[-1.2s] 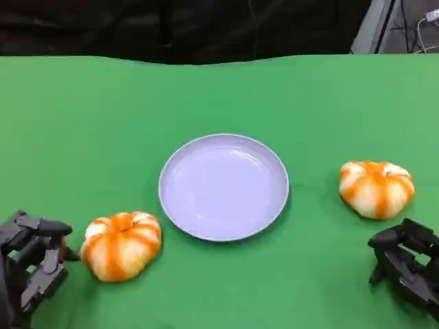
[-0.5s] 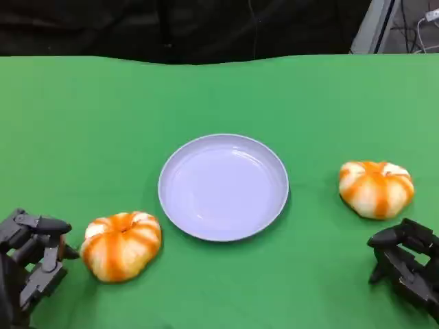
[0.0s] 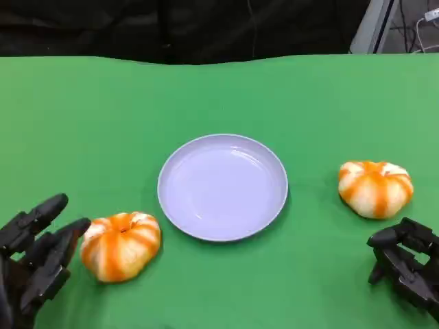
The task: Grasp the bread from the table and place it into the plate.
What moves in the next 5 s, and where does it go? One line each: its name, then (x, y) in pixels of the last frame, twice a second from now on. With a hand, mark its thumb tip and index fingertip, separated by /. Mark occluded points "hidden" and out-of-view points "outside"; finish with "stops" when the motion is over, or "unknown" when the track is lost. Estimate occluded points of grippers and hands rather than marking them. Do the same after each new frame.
orange-striped bread roll: (121, 246) (121, 246) (122, 243) (124, 238) (127, 231) (144, 219) (172, 196) (201, 184) (221, 181) (227, 192) (228, 207)
left robot hand: (74, 232)/(65, 197) (106, 258)/(84, 196) (128, 279)/(113, 210) (137, 277)/(130, 214) (137, 260)/(138, 209) (155, 251)/(154, 202) (179, 235)/(178, 186) (204, 221)/(209, 174) (221, 214)/(231, 172) (229, 219)/(240, 169) (233, 219)/(237, 151)

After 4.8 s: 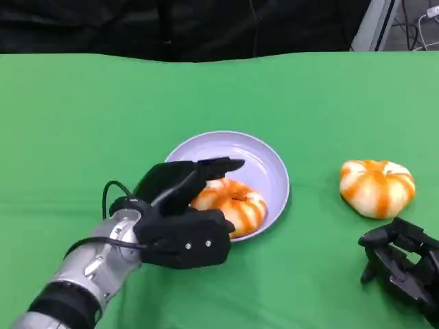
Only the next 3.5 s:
left robot hand: (234, 228)/(244, 162) (223, 200)/(220, 131) (169, 166)/(161, 99) (99, 198)/(102, 142) (84, 251)/(81, 196) (74, 277)/(74, 233) (67, 284)/(77, 258) (60, 291)/(80, 283)

